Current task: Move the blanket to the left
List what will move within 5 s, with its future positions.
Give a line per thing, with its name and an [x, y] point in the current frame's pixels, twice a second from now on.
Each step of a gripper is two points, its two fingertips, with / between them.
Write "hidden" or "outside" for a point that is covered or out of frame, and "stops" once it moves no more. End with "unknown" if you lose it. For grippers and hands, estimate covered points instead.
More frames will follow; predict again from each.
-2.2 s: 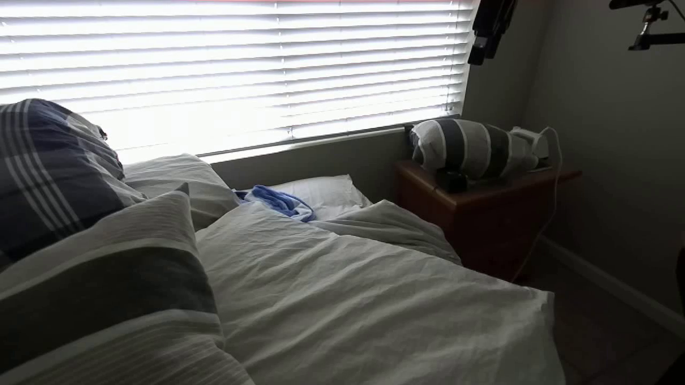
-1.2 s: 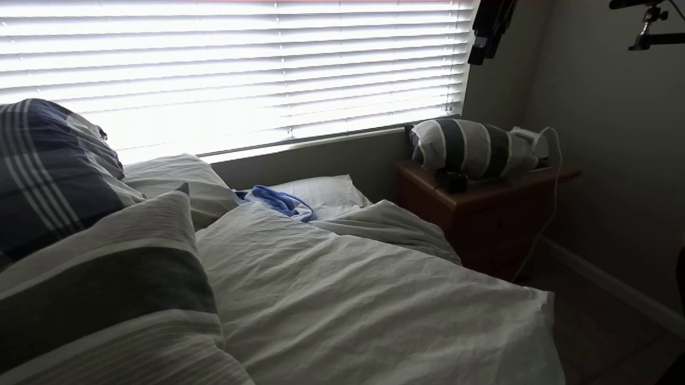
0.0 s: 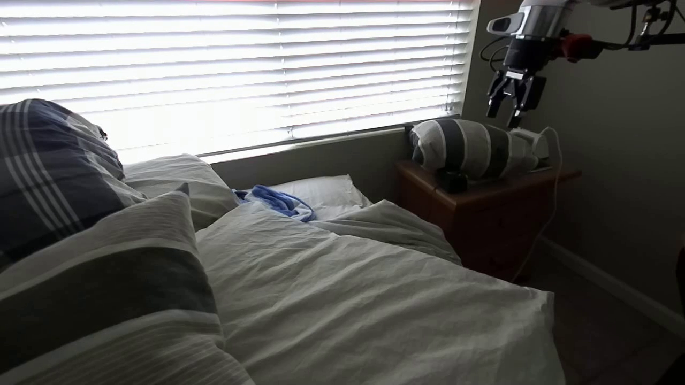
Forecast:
black robot gripper: [490, 117]/[513, 127] [492, 117]/[514, 129] [493, 118]/[515, 131] [484, 128]/[505, 142] [468, 147]/[489, 161] [445, 176]/[465, 191] [430, 184]/[447, 200] [428, 184]/[446, 200] [419, 194]/[436, 210] [418, 212]/[439, 227] [420, 224]/[440, 237]

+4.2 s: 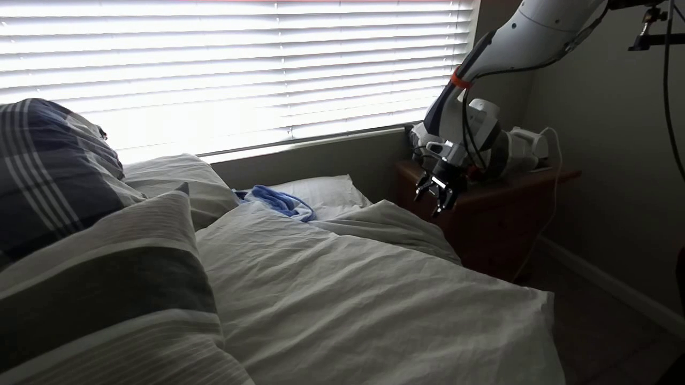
black robot gripper: [416, 201]/[435, 217] [418, 219]/[442, 234] [421, 227]/[439, 238] [424, 234]/[435, 240] [438, 245]/[447, 251] [453, 257]/[460, 261] [466, 268]/[472, 271] [472, 269]/[477, 272] [472, 272]/[477, 274] [471, 285]/[476, 287] [470, 291]/[475, 294]

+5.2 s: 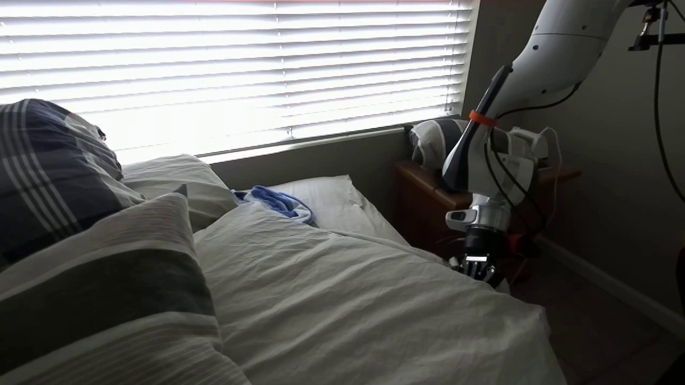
light grey blanket: [366, 305] [366, 305] [367, 304] [367, 304] [369, 304] [371, 304] [373, 305] [377, 306] [396, 306] [392, 306] [390, 306]
black robot gripper: [470, 292]/[475, 294] [470, 287]/[475, 289] [471, 283]/[476, 285] [479, 282]/[485, 284] [489, 281]/[494, 283] [495, 286]/[501, 288] [501, 292]/[506, 294] [510, 299]/[515, 301] [553, 315]/[560, 319] [551, 315]/[564, 326] [562, 297]/[569, 308]

